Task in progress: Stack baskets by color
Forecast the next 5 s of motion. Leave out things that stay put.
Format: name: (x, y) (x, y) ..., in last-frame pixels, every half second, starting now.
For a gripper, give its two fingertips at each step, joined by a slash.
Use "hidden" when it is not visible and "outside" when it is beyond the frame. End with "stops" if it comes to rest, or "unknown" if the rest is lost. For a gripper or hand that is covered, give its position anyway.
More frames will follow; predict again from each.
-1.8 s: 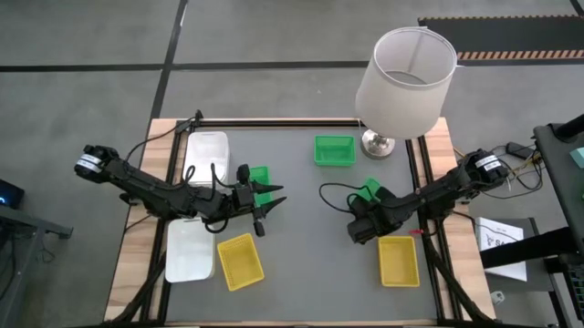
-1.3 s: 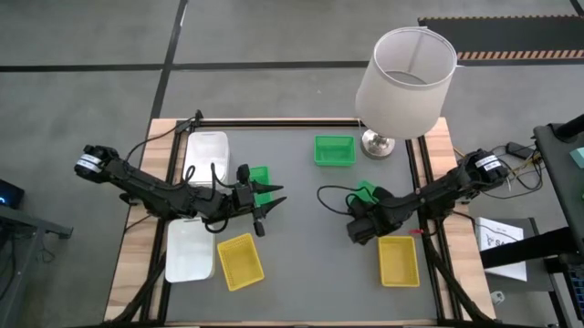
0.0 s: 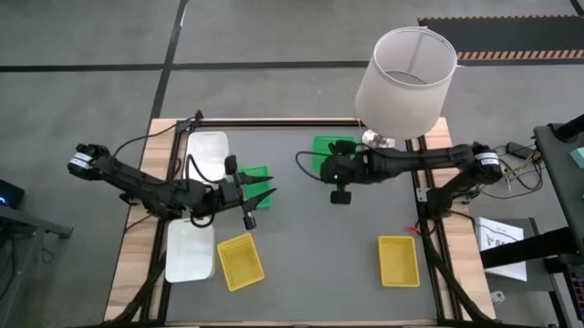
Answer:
robot's left gripper: (273, 178)/(275, 187) (273, 179)/(276, 188) (273, 180)/(276, 189) (273, 180)/(276, 189) (273, 180)/(276, 189) (273, 180)/(276, 189) (274, 180)/(276, 189) (275, 182)/(278, 191) (279, 192)/(282, 200) (282, 197)/(284, 205) (263, 220)/(266, 226)
robot's right gripper: (330, 171)/(330, 171) (328, 161)/(328, 161) (331, 158)/(331, 156) (331, 157)/(332, 154) (331, 159)/(331, 154) (331, 154)/(331, 151) (330, 157)/(330, 154) (331, 161)/(332, 155) (323, 199)/(323, 197) (325, 214)/(325, 213) (337, 204)/(337, 203)

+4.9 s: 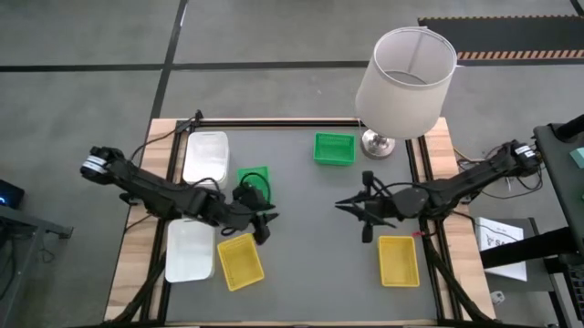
white plastic basket: (191, 250) (191, 250) (191, 250) (191, 250) (193, 252) (186, 239) (209, 210) (207, 170) (203, 142) (203, 151) (204, 157)
robot's left gripper: (275, 208)/(278, 214) (200, 255)/(201, 260) (182, 284)/(181, 293) (194, 276)/(192, 289) (194, 284)/(194, 285) (188, 272)/(188, 272) (206, 242)/(206, 242) (214, 189)/(214, 189) (204, 169)/(204, 169) (199, 180)/(199, 180) (205, 180)/(205, 180)

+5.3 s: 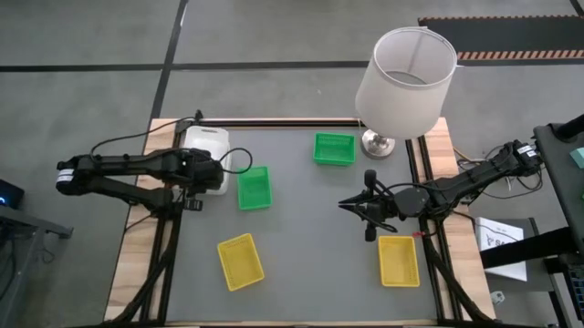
green plastic basket: (254, 188) (254, 188) (254, 188) (254, 188) (254, 188) (254, 188) (254, 188) (270, 197) (291, 210) stops
robot's left gripper: (206, 183)/(206, 183) (209, 181)/(209, 181) (212, 175)/(211, 181) (231, 179)/(232, 180) (266, 199)/(266, 199) (270, 209)/(270, 212) (269, 202)/(269, 210) (272, 218)/(272, 219) (287, 233)/(287, 233) stops
robot's right gripper: (339, 205)/(338, 204) (339, 205)/(338, 204) (339, 205)/(338, 204) (339, 205)/(339, 204) (339, 205)/(339, 204) (339, 205)/(339, 204) (339, 206)/(339, 204) (339, 215)/(339, 211) (321, 232)/(320, 220) (302, 228)/(299, 216) (298, 224)/(294, 216)

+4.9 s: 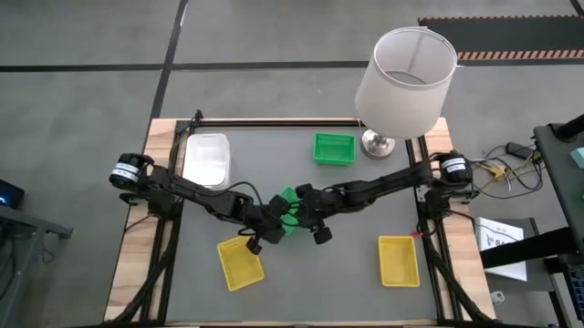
green plastic basket: (289, 210) (290, 210) (291, 209) (295, 199) (317, 157) (332, 142) (334, 144) stops
robot's left gripper: (285, 233)/(284, 234) (286, 231)/(284, 235) (286, 227)/(284, 231) (286, 213)/(284, 218) (279, 205)/(278, 211) stops
robot's right gripper: (298, 224)/(295, 215) (296, 223)/(295, 221) (294, 223)/(294, 222) (298, 212)/(298, 212) (314, 172)/(314, 172) (327, 156)/(327, 156) (327, 157)/(327, 157) (332, 160)/(333, 156) (325, 175)/(327, 170) (318, 228)/(318, 224) (321, 261)/(321, 258)

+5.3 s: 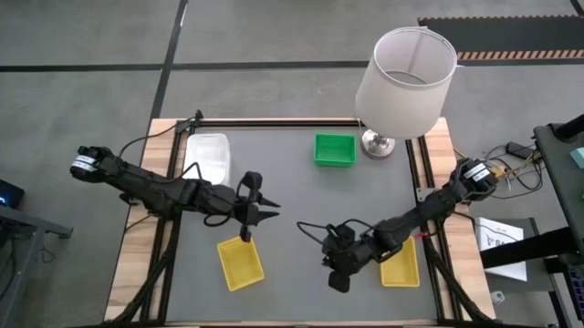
yellow plastic basket: (241, 261) (241, 261) (241, 261) (241, 261) (241, 261) (241, 261) (241, 261) (241, 261) (241, 261) (246, 260) (259, 259)
robot's left gripper: (280, 207)/(279, 212) (280, 207)/(279, 212) (280, 207)/(279, 212) (281, 209)/(280, 214) (280, 223)/(279, 229) (281, 230)/(280, 236) (238, 263)/(237, 269) (219, 279)/(217, 284) (226, 270)/(219, 278) (235, 268)/(228, 276) (249, 275)/(249, 275)
robot's right gripper: (323, 263)/(323, 261) (324, 251)/(325, 248) (323, 251)/(324, 246) (325, 256)/(328, 246) (332, 270)/(334, 262) (358, 266)/(363, 259) (349, 250)/(352, 242) (346, 245)/(349, 236) (346, 245)/(349, 237) (345, 250)/(346, 242) (310, 267)/(306, 254)

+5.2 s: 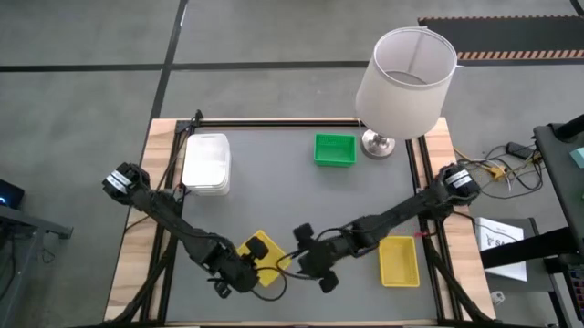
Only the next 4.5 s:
yellow plastic basket: (264, 258) (267, 254) (269, 250) (286, 241) (330, 237) (384, 248) (399, 250) (401, 255) stops
robot's left gripper: (255, 276)/(255, 276) (262, 269)/(262, 269) (264, 268)/(262, 270) (268, 256)/(262, 264) (266, 232)/(263, 240) (266, 229)/(264, 237) (268, 226)/(265, 235) (269, 224)/(267, 233) (269, 224)/(268, 233) (262, 230)/(260, 238)
robot's right gripper: (297, 271)/(292, 259) (283, 272)/(277, 262) (280, 267)/(280, 267) (294, 259)/(294, 259) (332, 261)/(332, 261) (390, 276)/(390, 276) (403, 277)/(403, 277) (399, 282)/(399, 282) (398, 280)/(398, 276) (379, 274)/(380, 267)

